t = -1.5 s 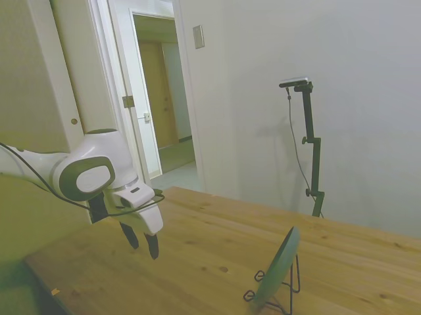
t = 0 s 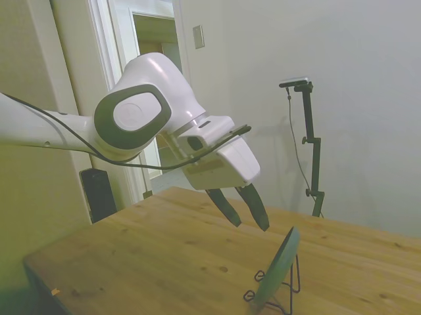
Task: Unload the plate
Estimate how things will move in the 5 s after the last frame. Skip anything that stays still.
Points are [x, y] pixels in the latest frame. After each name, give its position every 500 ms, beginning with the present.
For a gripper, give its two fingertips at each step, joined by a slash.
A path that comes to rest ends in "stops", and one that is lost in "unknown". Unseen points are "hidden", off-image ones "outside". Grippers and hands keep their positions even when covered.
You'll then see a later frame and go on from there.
green plate: [276, 270] [276, 270] [276, 270] [276, 270] [276, 270] [276, 270] [275, 269] [272, 262] [272, 253] [253, 219] [217, 205]
black wire plate stand: [275, 287] [275, 287] [275, 287] [275, 287] [275, 287] [275, 287] [274, 286] [270, 281] stops
gripper: [265, 226]/[240, 223] [278, 228]/[251, 224] [298, 239]/[270, 231] [302, 247]/[273, 238] [303, 251]/[275, 242] [308, 257]/[278, 248] [297, 252]/[278, 248] [291, 250]/[283, 248] [289, 243]/[289, 243] [267, 208]/[267, 208] [224, 203]/[224, 203]

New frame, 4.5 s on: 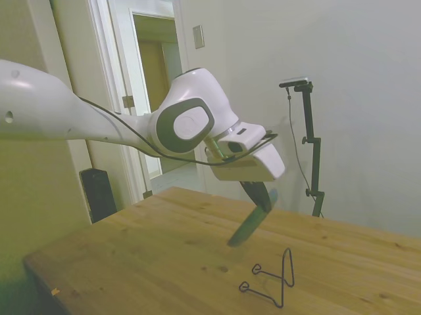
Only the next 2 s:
green plate: [253, 219] [217, 205] [218, 217] [220, 229] [221, 239]
gripper: [267, 208]/[267, 208] [224, 203]/[224, 203] [225, 227]/[225, 227] [230, 247]/[230, 247] [232, 247]/[232, 247]

